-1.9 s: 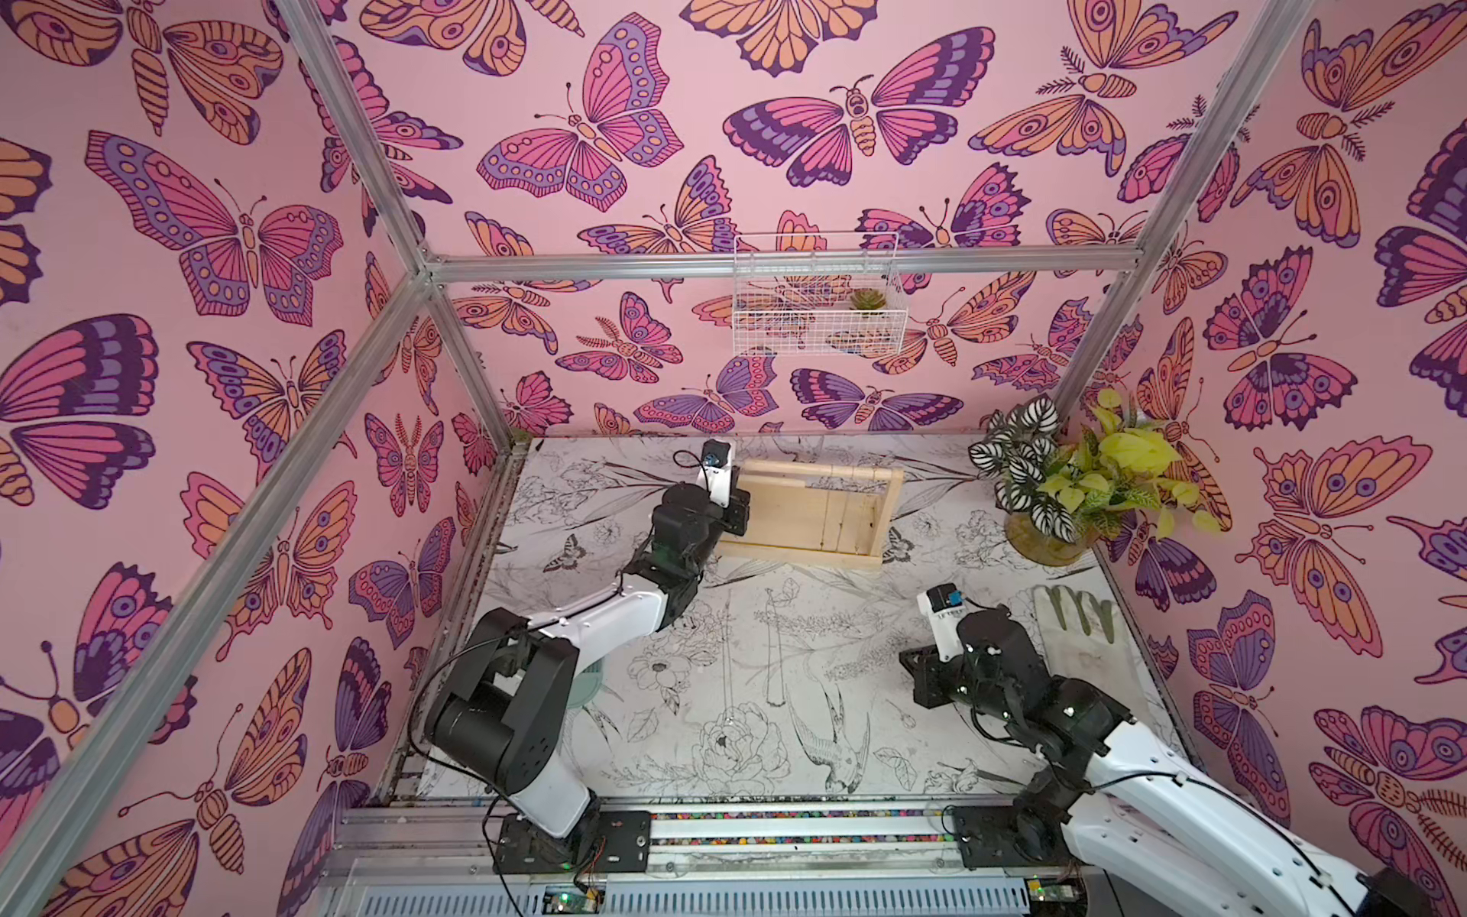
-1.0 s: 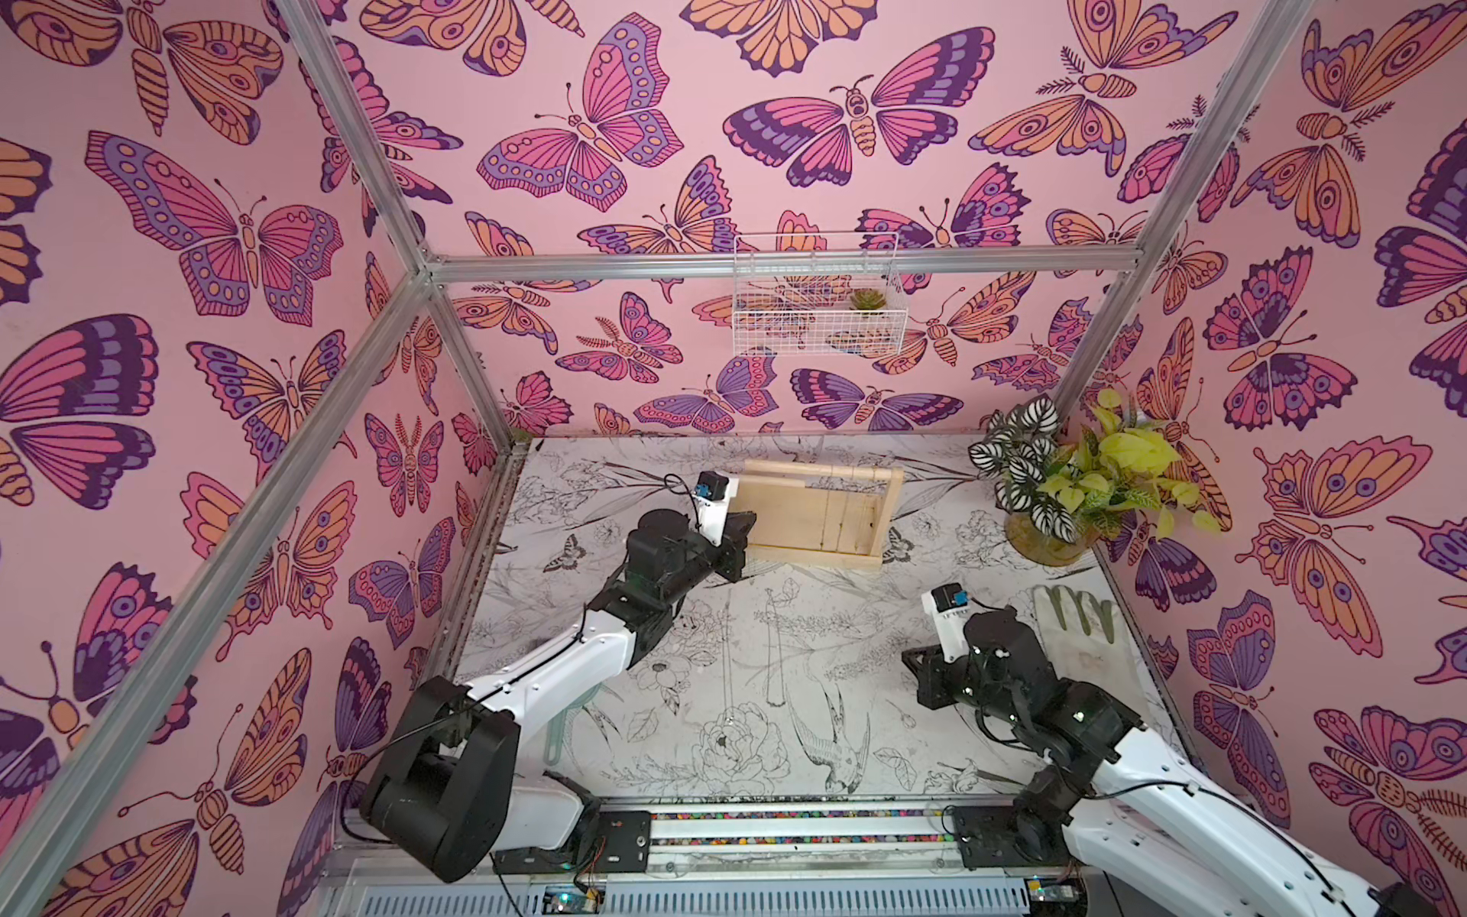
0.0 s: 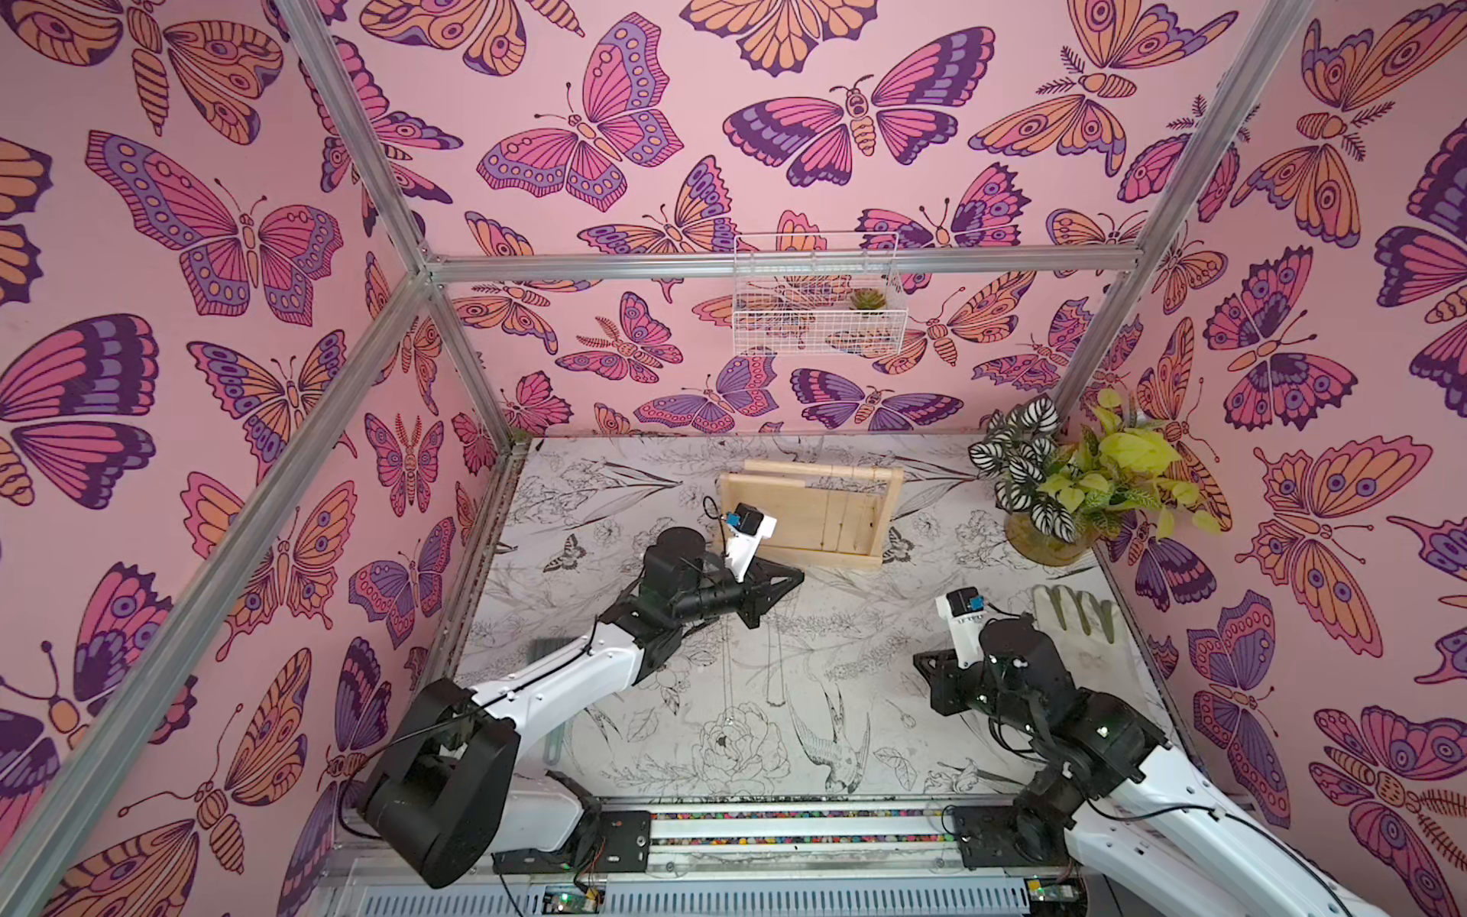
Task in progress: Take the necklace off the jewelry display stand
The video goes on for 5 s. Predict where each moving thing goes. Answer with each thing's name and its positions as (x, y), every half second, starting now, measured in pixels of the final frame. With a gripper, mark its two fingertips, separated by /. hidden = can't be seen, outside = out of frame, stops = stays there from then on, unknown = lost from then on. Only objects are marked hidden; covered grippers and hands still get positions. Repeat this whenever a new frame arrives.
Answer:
robot's left gripper: (802, 577)/(802, 577) (829, 620)/(830, 620) (842, 651)/(842, 651) (841, 659)/(841, 659) (839, 650)/(839, 650) (835, 614)/(835, 614) (833, 604)/(833, 604) (825, 606)/(826, 607) (813, 597)/(817, 599) (803, 587)/(815, 593) (801, 540)/(817, 549)

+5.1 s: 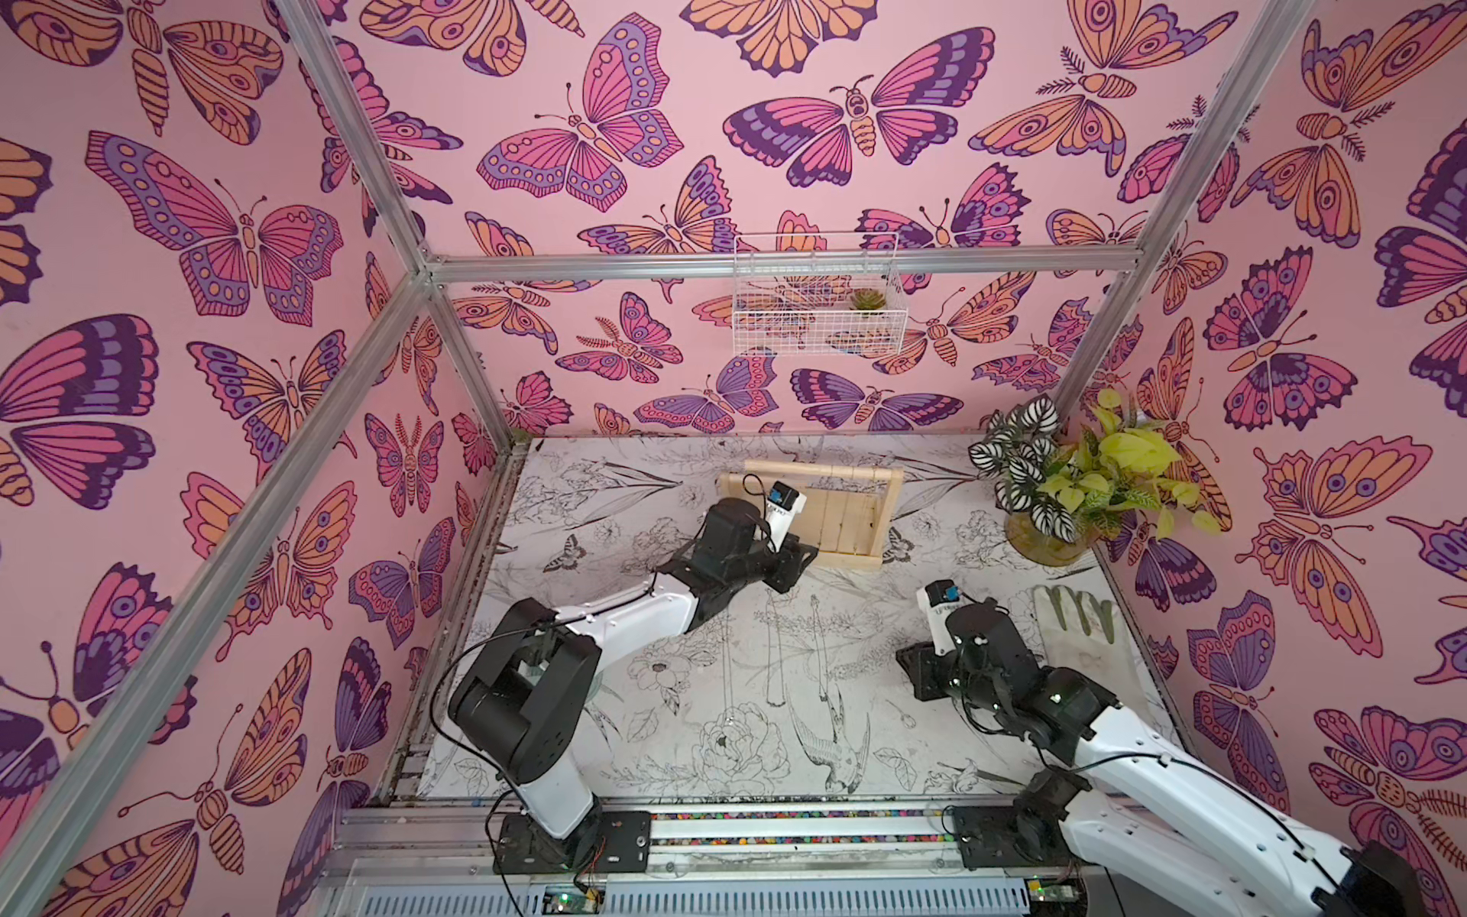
robot's left gripper: (800, 542)/(818, 553) (832, 517)/(848, 528) (826, 485)/(840, 493) (822, 477)/(836, 485) (827, 477)/(836, 481) (826, 479)/(827, 479) (800, 476)/(801, 476) (777, 472)/(778, 472) (751, 456)/(752, 456) (725, 448)/(726, 449) (711, 443)/(712, 443)

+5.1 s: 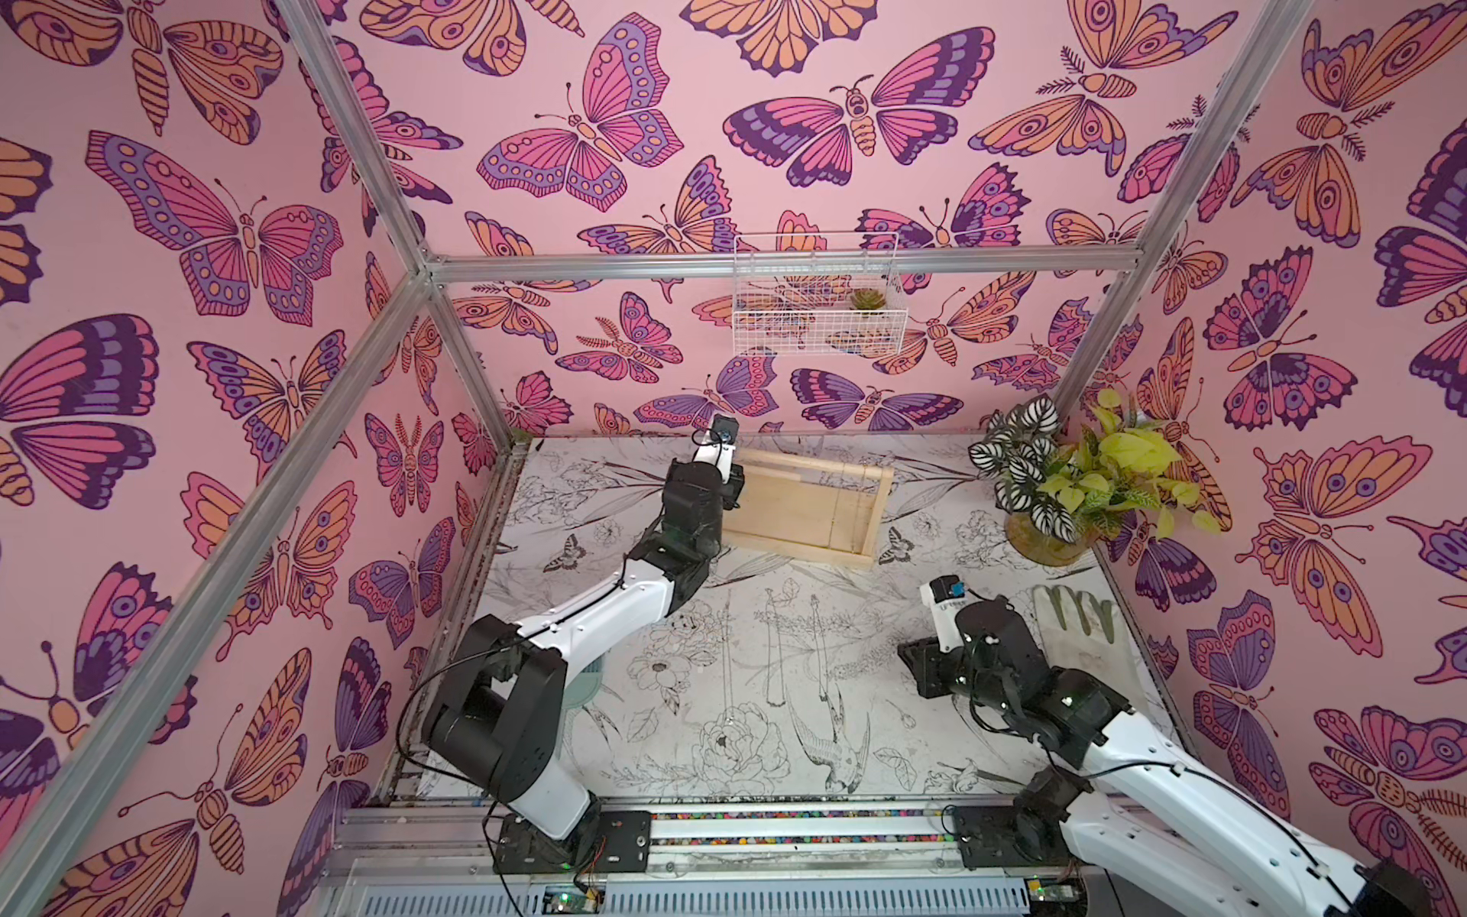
robot's left gripper: (708, 441)/(709, 441) (695, 444)/(696, 444) (689, 493)/(690, 494) (695, 579)/(696, 579) (702, 631)/(702, 632) (689, 652)/(690, 652) (676, 657)/(677, 657) (675, 659)/(676, 659) (680, 635)/(681, 635) (671, 608)/(673, 608) (678, 593)/(682, 594)
robot's right gripper: (898, 650)/(906, 649) (897, 650)/(904, 649) (891, 655)/(898, 653) (895, 655)/(901, 654) (897, 658)/(903, 656) (905, 665)/(911, 664) (908, 672)/(913, 671) (905, 674)/(910, 673) (896, 675)/(901, 675) stops

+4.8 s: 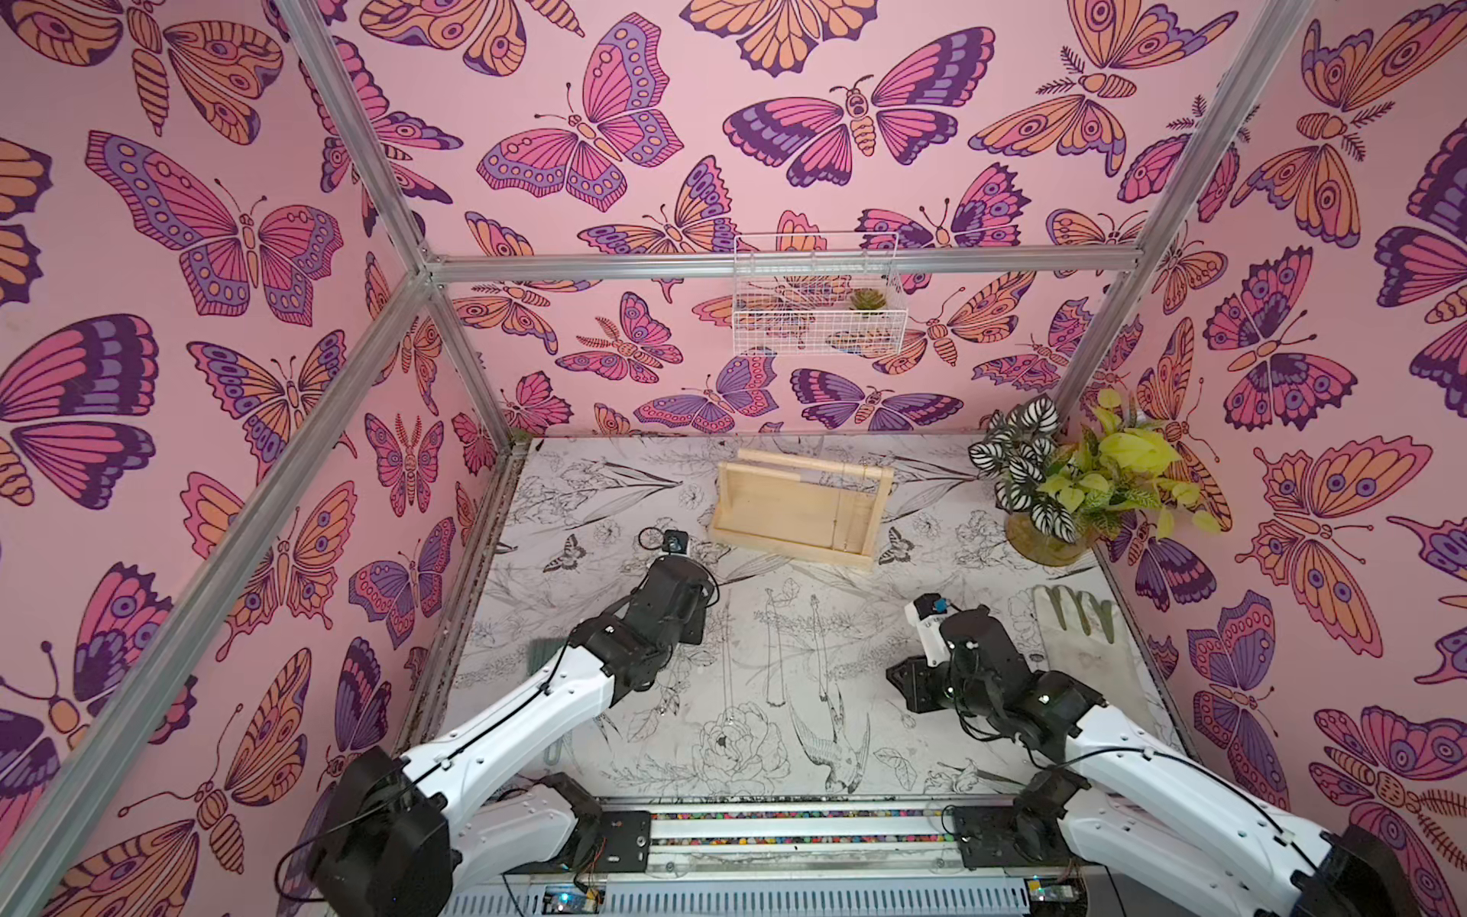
robot's left gripper: (676, 594)/(681, 595) (679, 594)/(692, 596) (689, 632)/(689, 632) (686, 644)/(686, 644) (679, 645)/(680, 645) (680, 629)/(681, 629) (680, 623)/(681, 622) (647, 594)/(653, 592) (653, 660)/(653, 660) stops
robot's right gripper: (887, 674)/(892, 674) (885, 677)/(891, 676) (863, 673)/(868, 671) (868, 670)/(873, 669) (869, 671)/(874, 670) (869, 672)/(874, 671) (866, 676)/(870, 675) (752, 695)/(752, 695) (672, 660)/(672, 660) (678, 658)/(678, 658) (681, 652)/(681, 652)

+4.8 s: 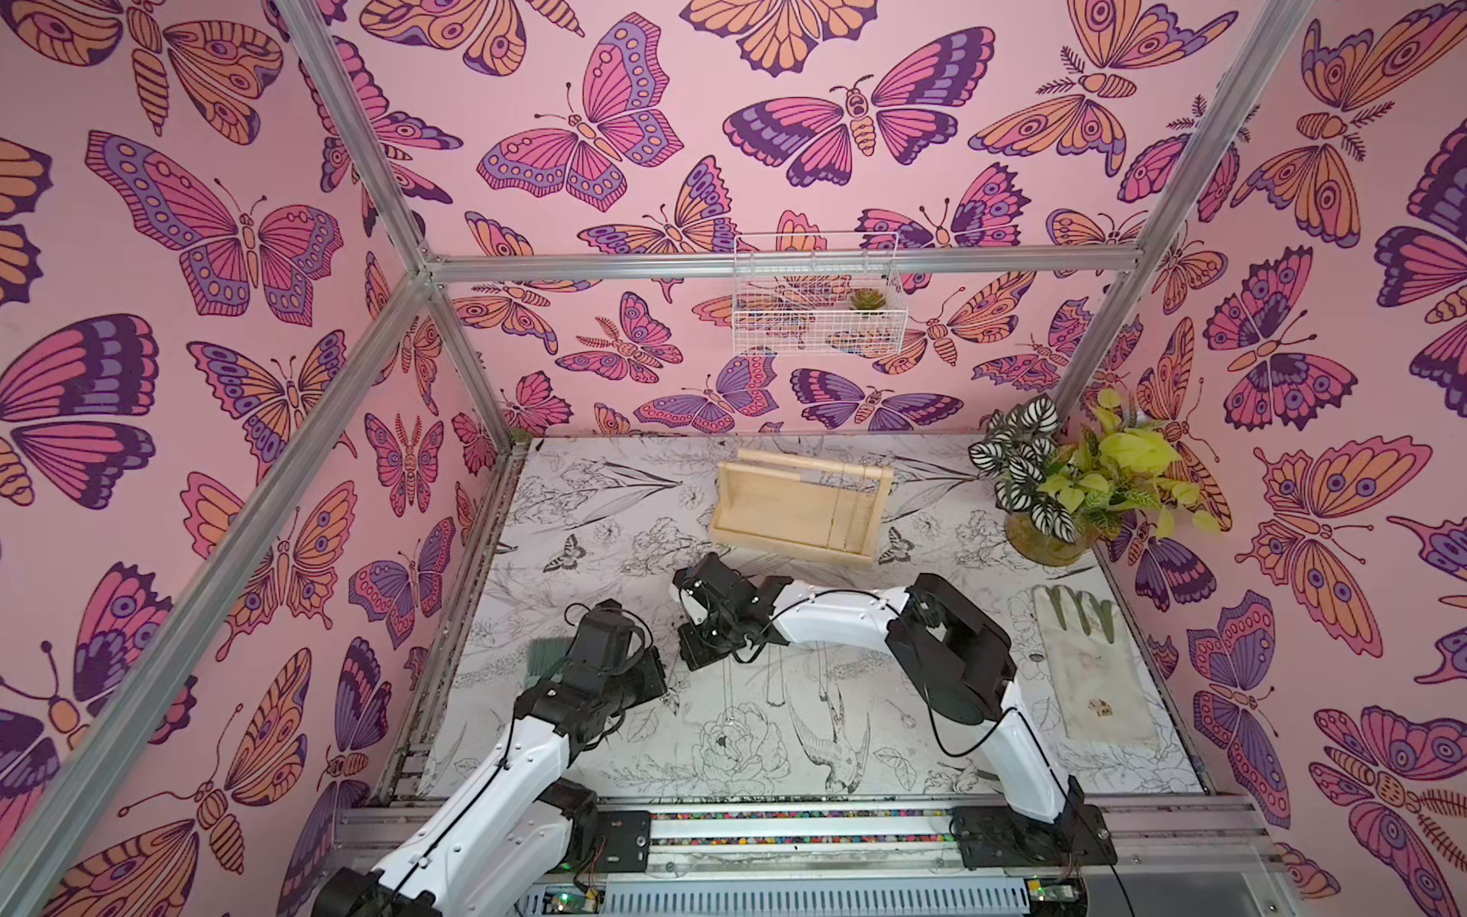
robot's right gripper: (682, 655)/(682, 655) (678, 650)/(678, 650) (678, 648)/(678, 648) (680, 639)/(680, 639) (680, 619)/(680, 619) (691, 645)/(691, 645) (674, 671)/(674, 671) (668, 682)/(668, 682) (665, 685)/(665, 685) (675, 699)/(675, 699) (683, 707)/(683, 707)

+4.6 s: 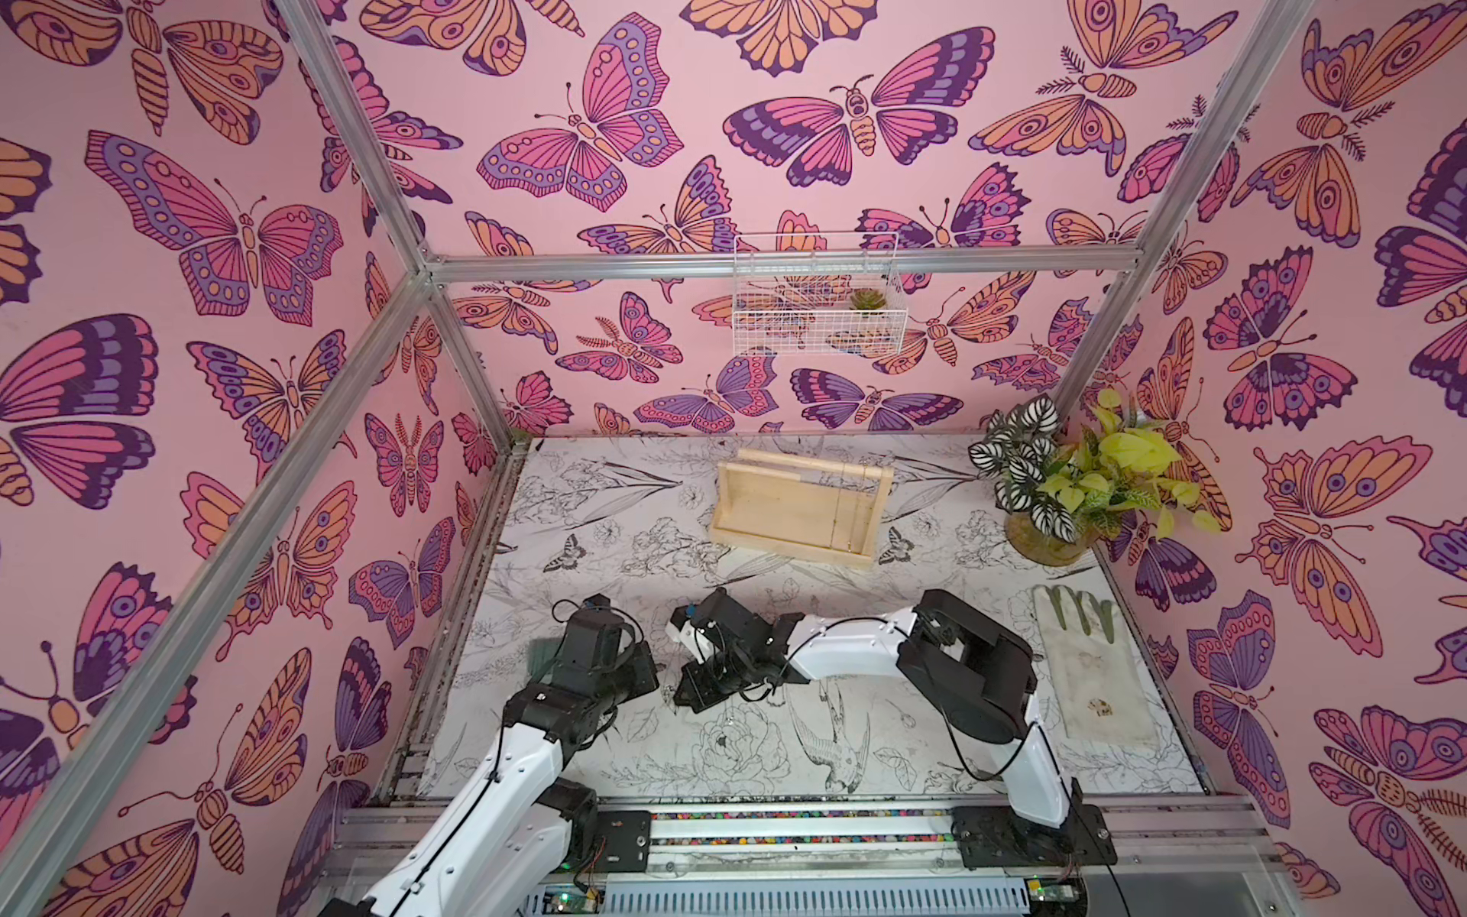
robot's left gripper: (645, 663)/(646, 662) (645, 663)/(646, 663) (646, 663)/(646, 663) (646, 663)/(647, 662) (646, 662)/(647, 662) (638, 656)/(639, 656) (637, 654)/(637, 654) (638, 654)/(638, 654) (657, 633)/(657, 633) (693, 616)/(693, 615) (746, 532)/(760, 532)
robot's right gripper: (676, 702)/(676, 702) (683, 705)/(683, 705) (661, 683)/(661, 683) (668, 683)/(668, 683) (660, 688)/(660, 688) (658, 704)/(658, 704) (667, 724)/(667, 724) (679, 730)/(679, 730) (709, 621)/(709, 621) (800, 636)/(800, 636) (864, 619)/(868, 618)

